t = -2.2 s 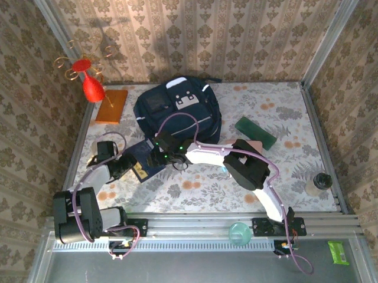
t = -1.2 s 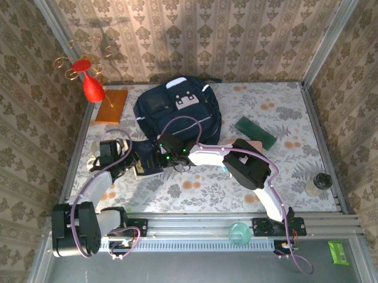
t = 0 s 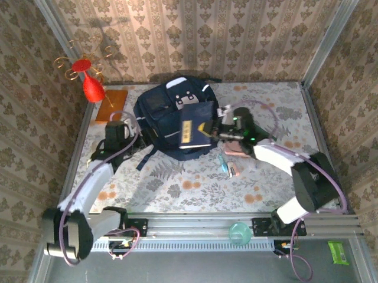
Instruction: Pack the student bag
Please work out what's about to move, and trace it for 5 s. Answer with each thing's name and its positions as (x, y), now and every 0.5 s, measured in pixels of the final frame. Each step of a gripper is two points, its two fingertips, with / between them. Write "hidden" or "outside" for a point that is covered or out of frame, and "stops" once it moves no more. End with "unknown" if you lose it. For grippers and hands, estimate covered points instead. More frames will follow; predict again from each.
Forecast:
blue book with yellow label: (197, 125) (250, 108) (244, 116) (233, 121) (199, 117) (181, 111) (179, 109) hidden hidden hidden hidden
left gripper: (157, 139)/(152, 129) (205, 137)/(203, 135) (194, 119)/(193, 117) (184, 104)/(183, 101) (180, 97)/(179, 94) (178, 94)/(178, 91) (177, 93)/(177, 90) (182, 103)/(182, 99) (171, 114)/(169, 107) (154, 123)/(151, 116) (154, 131)/(152, 127)
right gripper: (199, 130)/(200, 126) (249, 118)/(250, 114) (244, 124)/(245, 121) (233, 128)/(234, 124) (201, 121)/(202, 117) (183, 116)/(185, 112) (181, 119)/(184, 110) (199, 117)/(202, 108) (196, 131)/(196, 121) (184, 145)/(183, 135) (188, 141)/(187, 131)

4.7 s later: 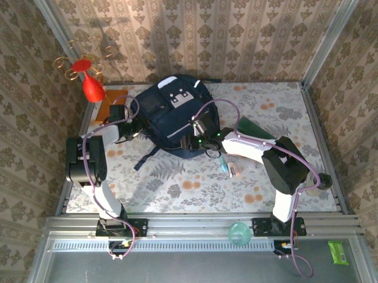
navy backpack: (176, 116) (178, 116) (180, 117) (182, 117) stops
left gripper: (149, 126)/(146, 121) (157, 134)/(155, 130) (164, 141)/(162, 138) (164, 140)/(162, 137) (164, 140)/(162, 137) (164, 140)/(162, 137) (164, 140)/(162, 137) (164, 140)/(162, 137) (160, 139)/(158, 136) stops
right gripper: (182, 147)/(181, 137) (192, 137)/(190, 126) (199, 131)/(195, 120) (187, 146)/(184, 135) (176, 160)/(172, 149) (165, 172)/(161, 162) (162, 160)/(159, 153) (164, 157)/(163, 153) (171, 160)/(170, 156) (163, 166)/(161, 158) (162, 158)/(161, 153)

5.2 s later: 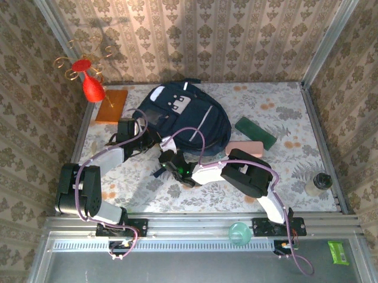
left gripper: (161, 139)/(159, 136) (161, 140)/(159, 137) (159, 139)/(157, 136) (159, 139)/(157, 136) (158, 139)/(157, 136) (158, 140)/(156, 137) (157, 141)/(155, 138) (156, 142)/(154, 139) (158, 143)/(156, 138) (170, 149)/(170, 141) (182, 158)/(185, 153)
right gripper: (161, 154)/(161, 150) (170, 157)/(170, 153) (169, 165)/(168, 159) (165, 161)/(165, 155) (161, 156)/(161, 152) (169, 158)/(169, 154) (181, 161)/(181, 157) (191, 165)/(191, 161) (194, 166)/(193, 160) (194, 164)/(192, 157) (196, 162)/(195, 155)

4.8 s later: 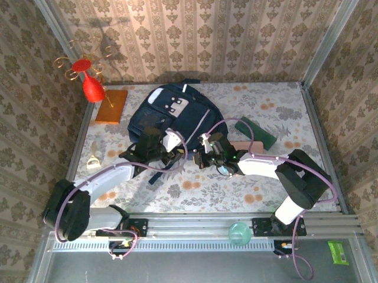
navy backpack: (178, 122) (178, 122) (177, 123) (174, 124) (172, 125) (171, 125) (170, 126) (168, 130) stops
left gripper: (181, 157)/(184, 152) (184, 159)/(186, 154) (183, 161)/(184, 157) (188, 163)/(189, 160) (189, 164)/(190, 161) (183, 163)/(185, 160) (178, 162)/(180, 159) (190, 165)/(191, 161) (188, 167)/(190, 163) (186, 164)/(187, 161) (185, 163)/(186, 160)
right gripper: (194, 163)/(194, 156) (198, 161)/(197, 155) (203, 158)/(202, 154) (200, 160)/(200, 156) (200, 161)/(199, 157) (203, 160)/(202, 156) (209, 157)/(208, 153) (194, 163)/(194, 159) (195, 163)/(194, 159) (198, 162)/(197, 158) (205, 159)/(204, 154)

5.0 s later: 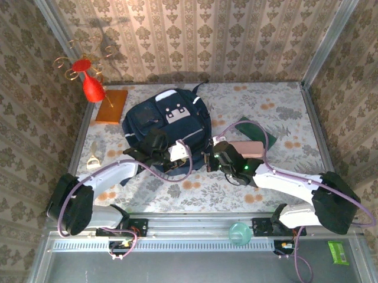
navy backpack: (168, 130) (168, 130) (169, 130) (170, 131) (169, 133) (168, 134) (167, 135) stops
left gripper: (185, 163)/(186, 160) (185, 162)/(185, 159) (182, 163)/(183, 160) (180, 162)/(181, 159) (180, 165)/(181, 158) (200, 159)/(203, 153) (194, 160)/(197, 154) (189, 161)/(191, 156) (185, 161)/(186, 157) (182, 161)/(183, 158) (181, 163)/(182, 159)
right gripper: (205, 159)/(204, 154) (210, 156)/(209, 152) (213, 152)/(213, 148) (217, 146)/(216, 141) (213, 153)/(213, 143) (209, 156)/(209, 147) (210, 155)/(209, 148) (210, 154)/(210, 148) (210, 149)/(210, 144) (211, 141)/(211, 137) (215, 136)/(215, 131)

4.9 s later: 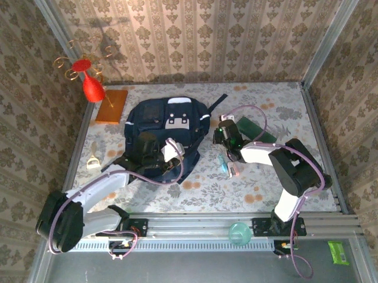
navy backpack: (166, 138) (166, 138) (166, 139) (168, 140) (170, 140) (174, 138) (177, 135) (178, 132) (174, 126) (169, 128) (169, 128)
left gripper: (180, 162)/(181, 159) (182, 165)/(185, 159) (161, 149)/(161, 140) (151, 146)/(150, 136) (152, 146)/(150, 136) (156, 143)/(154, 133) (161, 142)/(160, 131) (166, 141)/(164, 130) (165, 129)/(162, 120) (167, 131)/(167, 119) (172, 144)/(173, 134)
right gripper: (214, 136)/(214, 132) (218, 135)/(218, 128) (202, 142)/(202, 133) (198, 154)/(198, 143) (195, 164)/(194, 154) (199, 157)/(199, 146) (211, 140)/(211, 129) (215, 134)/(216, 123) (210, 134)/(211, 125) (198, 153)/(200, 143) (196, 155)/(198, 145)

